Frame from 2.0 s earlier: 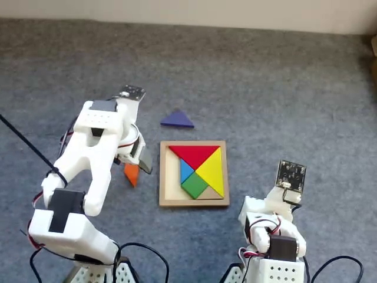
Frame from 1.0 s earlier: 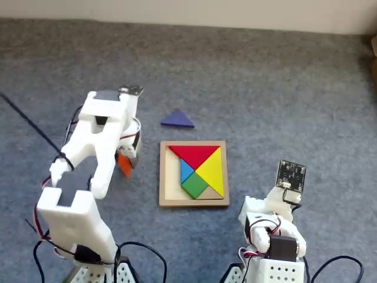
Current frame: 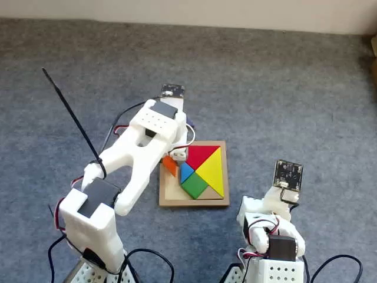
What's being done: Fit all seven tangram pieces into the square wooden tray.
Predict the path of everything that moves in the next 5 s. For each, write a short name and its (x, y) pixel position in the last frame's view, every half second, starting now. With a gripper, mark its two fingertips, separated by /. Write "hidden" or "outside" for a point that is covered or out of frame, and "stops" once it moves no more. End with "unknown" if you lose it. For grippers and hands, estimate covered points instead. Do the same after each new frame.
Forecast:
orange parallelogram piece: (170, 158) (178, 161) (178, 161) (177, 163) (174, 165) (169, 169) (168, 172) (172, 173) stops
left gripper: (164, 159)/(179, 164) (166, 163)/(191, 167) (160, 159)/(189, 162) (155, 158)/(185, 160) (151, 162)/(181, 163) (147, 162)/(177, 163) (140, 164)/(171, 166) (131, 169)/(162, 171) (131, 161)/(161, 162) (138, 168)/(169, 171) (143, 167)/(173, 171)

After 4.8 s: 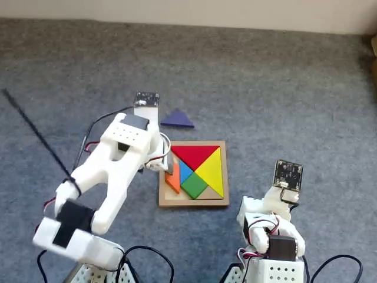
orange parallelogram piece: (172, 173) (173, 167) stops
purple triangle piece: (177, 120) (177, 120) (177, 120) (177, 120) (177, 120) (177, 120) (177, 120) (192, 124) (196, 125) stops
left gripper: (141, 171)/(171, 175) (145, 161)/(174, 165) (147, 148)/(175, 152) (150, 125)/(176, 138) (156, 112)/(174, 132) (160, 111)/(173, 133) (162, 114)/(175, 136) (170, 117)/(179, 132) (158, 115)/(166, 125) (171, 114)/(181, 122) (196, 124)/(207, 129)

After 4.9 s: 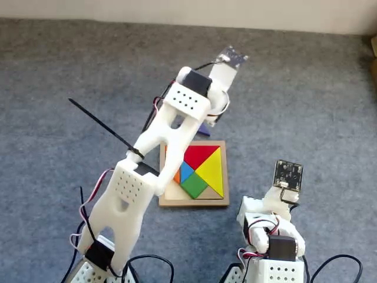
purple triangle piece: (196, 125) (193, 126) hidden hidden hidden (139, 139) (136, 142) stops
left gripper: (196, 122)/(207, 128) (196, 130)/(207, 135) (176, 130)/(188, 135) (162, 126)/(173, 131) (156, 122)/(167, 126) (150, 128)/(161, 132) (136, 132)/(148, 137) (126, 141)/(141, 148) (121, 144)/(144, 152) (118, 138)/(147, 147) (120, 136)/(149, 145)

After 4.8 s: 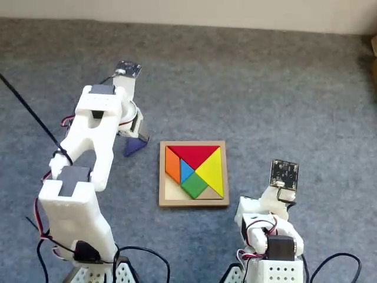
purple triangle piece: (134, 144) (134, 144) (133, 144) (133, 146) (135, 150) hidden hidden hidden hidden hidden (175, 189)
left gripper: (118, 133)/(147, 141) (123, 141)/(151, 150) (124, 139)/(149, 148) (126, 140)/(148, 150) (135, 148)/(155, 160) (163, 162)/(173, 176) (171, 180)/(172, 198) (171, 180)/(173, 202) (161, 183)/(166, 201) (152, 185)/(159, 199) (143, 188)/(153, 198)

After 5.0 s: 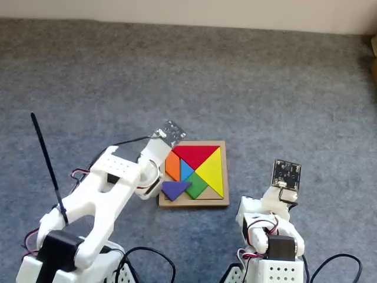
left gripper: (143, 188)/(153, 198) (145, 185)/(155, 193) (147, 182)/(158, 189) (147, 179)/(158, 186) (146, 178)/(156, 185) (138, 166)/(147, 170) (128, 156)/(135, 158) (117, 144)/(123, 144) (115, 160)/(121, 160) (115, 183)/(122, 185) (115, 188)/(122, 190)

